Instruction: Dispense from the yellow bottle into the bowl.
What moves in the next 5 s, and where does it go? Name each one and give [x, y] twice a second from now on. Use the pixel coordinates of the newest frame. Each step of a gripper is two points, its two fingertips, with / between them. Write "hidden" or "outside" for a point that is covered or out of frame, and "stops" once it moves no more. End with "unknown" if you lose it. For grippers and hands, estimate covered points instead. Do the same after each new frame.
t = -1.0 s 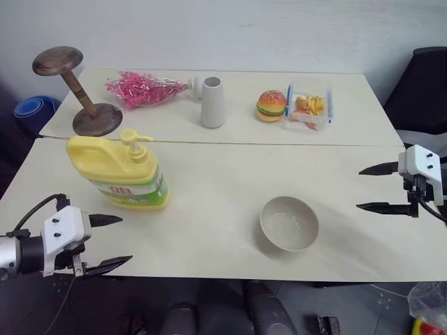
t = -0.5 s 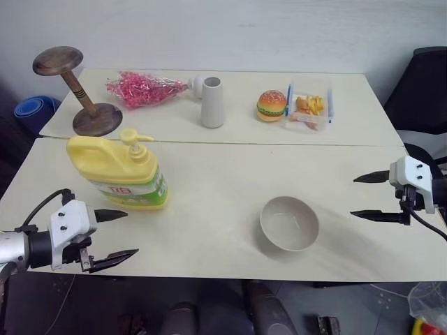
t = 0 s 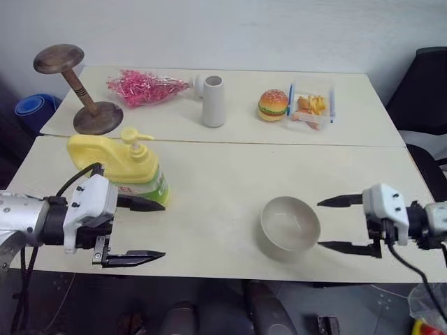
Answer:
grey bowl: [289, 224] [289, 224] [288, 224] [276, 214] [237, 174] [185, 151] [170, 148] [165, 146] [160, 142] stops
left gripper: [166, 208]/[166, 253] [183, 211]/[176, 259] [185, 212]/[179, 260] [179, 192]/[175, 239] [129, 118]/[136, 156] [96, 128]/[97, 131] [113, 125]/[113, 128] [114, 124]/[114, 128] [115, 126]/[115, 129] [117, 127]/[118, 131] [114, 133]/[115, 136]
right gripper: [317, 204]/[317, 243] [286, 233]/[290, 258] [281, 238]/[284, 259] [274, 234]/[272, 241] [240, 195]/[236, 204] [192, 172]/[191, 182] [182, 170]/[182, 181] [178, 167]/[177, 179] [172, 164]/[173, 176] stops

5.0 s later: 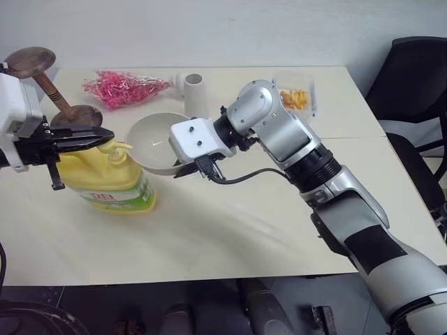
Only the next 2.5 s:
grey bowl: [159, 144] [154, 143] [156, 147] [156, 150] [167, 151] [240, 178]
left gripper: [114, 133]/[115, 136] [117, 133]/[117, 137] [117, 139]/[117, 142] [118, 144]/[118, 147] [96, 100]/[102, 117] [95, 184]/[107, 235]
right gripper: [172, 165]/[173, 177] [169, 165]/[170, 178] [170, 168]/[172, 181] [170, 170]/[172, 183] [182, 173]/[182, 185] [243, 198]/[242, 205]

